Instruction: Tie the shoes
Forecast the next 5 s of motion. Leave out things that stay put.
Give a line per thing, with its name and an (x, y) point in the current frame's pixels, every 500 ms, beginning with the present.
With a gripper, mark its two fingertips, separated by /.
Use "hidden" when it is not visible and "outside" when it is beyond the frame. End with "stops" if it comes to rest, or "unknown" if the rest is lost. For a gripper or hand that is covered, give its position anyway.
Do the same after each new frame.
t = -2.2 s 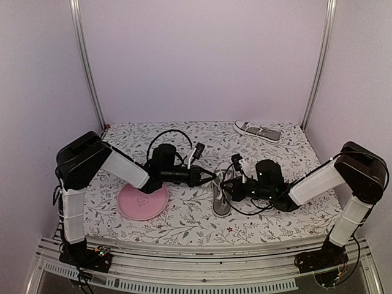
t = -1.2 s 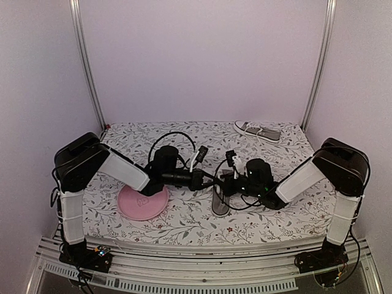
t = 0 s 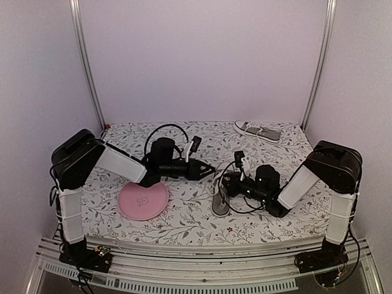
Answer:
robot's left gripper: (209, 168)/(214, 170) (215, 180)/(218, 182) (216, 181)/(219, 183) (217, 179)/(219, 181) (220, 181)/(221, 182) (222, 183)/(223, 184) (221, 183)/(221, 183) (216, 178)/(216, 178) (217, 168)/(217, 168) (218, 164)/(218, 164) (219, 164)/(219, 164)
robot's right gripper: (218, 175)/(219, 175) (220, 176)/(220, 176) (220, 175)/(220, 175) (220, 175)/(220, 175) (220, 175)/(221, 175) (220, 175)/(220, 175) (219, 175)/(220, 175) (220, 174)/(224, 173) (227, 180)/(233, 178) (231, 163)/(238, 162) (223, 171)/(227, 169)

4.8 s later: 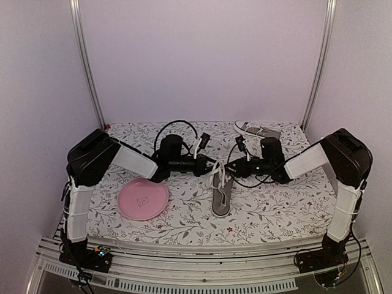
robot's left gripper: (219, 164)/(219, 164) (220, 163)/(220, 163) (218, 162)/(218, 162) (217, 163)/(217, 163) (219, 163)/(219, 163) (203, 171)/(211, 175) (187, 173)/(196, 176) (198, 183)/(204, 185) (199, 186)/(207, 189) (197, 188)/(205, 191) (195, 189)/(204, 192)
robot's right gripper: (224, 168)/(229, 165) (220, 173)/(224, 169) (219, 173)/(224, 169) (219, 173)/(224, 169) (217, 169)/(219, 167) (222, 169)/(223, 169) (231, 167)/(232, 167) (232, 166)/(233, 166) (224, 162)/(231, 163) (219, 172)/(225, 172) (224, 164)/(225, 164)

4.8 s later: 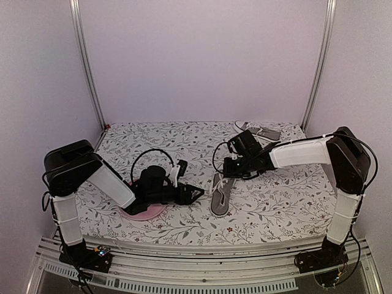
robot's left gripper: (195, 190)/(204, 192) (200, 192)/(207, 195) (211, 191)/(216, 193) (201, 185)/(201, 185) (181, 180)/(181, 180) (171, 177)/(171, 177) (173, 189)/(173, 189) (179, 182)/(189, 188) (206, 191)/(213, 198) (210, 192)/(212, 195) (213, 183)/(213, 183)
robot's right gripper: (224, 172)/(225, 172) (235, 150)/(236, 150) (248, 154)/(248, 154) (264, 151)/(265, 151) (285, 174)/(286, 174) (289, 181)/(289, 181) (290, 192)/(290, 192) (285, 178)/(298, 185) (271, 188)/(284, 190) (271, 193)/(284, 195) (268, 196)/(281, 197)

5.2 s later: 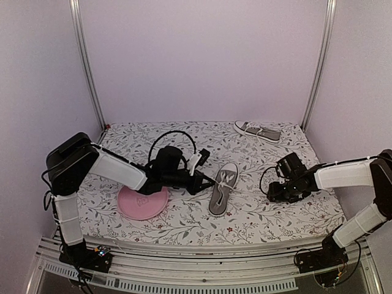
robot's left gripper: (214, 183)/(214, 183) (220, 181)/(220, 181) (220, 183)/(220, 183) (218, 184)/(218, 184) (227, 175)/(228, 175) (225, 179)/(225, 179) (221, 178)/(221, 178) (221, 178)/(221, 178) (221, 177)/(221, 177) (213, 173)/(221, 173) (197, 172)/(203, 175)
robot's right gripper: (267, 196)/(280, 197) (270, 198)/(271, 198) (251, 144)/(252, 144) (217, 144)/(230, 147) (226, 175)/(237, 169) (217, 183)/(228, 175) (219, 186)/(230, 178) (214, 185)/(223, 179) (217, 182)/(218, 181) (220, 181)/(221, 180) (221, 181)/(221, 181)

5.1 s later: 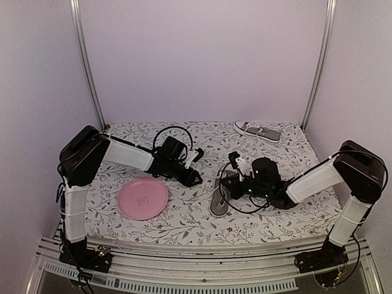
robot's left gripper: (194, 176)/(201, 181) (195, 174)/(201, 179) (198, 182)/(198, 182) (210, 184)/(211, 184) (228, 208)/(228, 208) (214, 209)/(221, 210) (207, 173)/(216, 173) (219, 174)/(224, 174) (218, 177)/(218, 177) stops
robot's right gripper: (221, 181)/(221, 181) (221, 181)/(221, 181) (221, 180)/(221, 180) (220, 179)/(221, 179) (220, 178)/(221, 178) (220, 178)/(220, 178) (219, 179)/(220, 179) (219, 181)/(219, 181) (217, 182)/(225, 178) (219, 198)/(226, 195) (220, 200)/(223, 199)

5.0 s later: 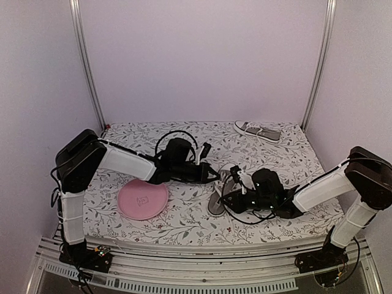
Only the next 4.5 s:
robot's left gripper: (218, 177)/(218, 177) (219, 173)/(219, 173) (216, 179)/(216, 179) (213, 182)/(213, 182) (206, 188)/(210, 188) (211, 172)/(216, 172) (212, 183)/(215, 183) (213, 183)/(216, 183) (214, 184)/(214, 184) (217, 179)/(217, 179)
robot's right gripper: (220, 200)/(223, 199) (233, 189)/(233, 189) (233, 188)/(233, 188) (226, 195)/(226, 195) (226, 195)/(226, 195) (226, 195)/(227, 195) (226, 195)/(227, 195) (226, 195)/(227, 195) (226, 195)/(227, 195) (224, 186)/(225, 186)

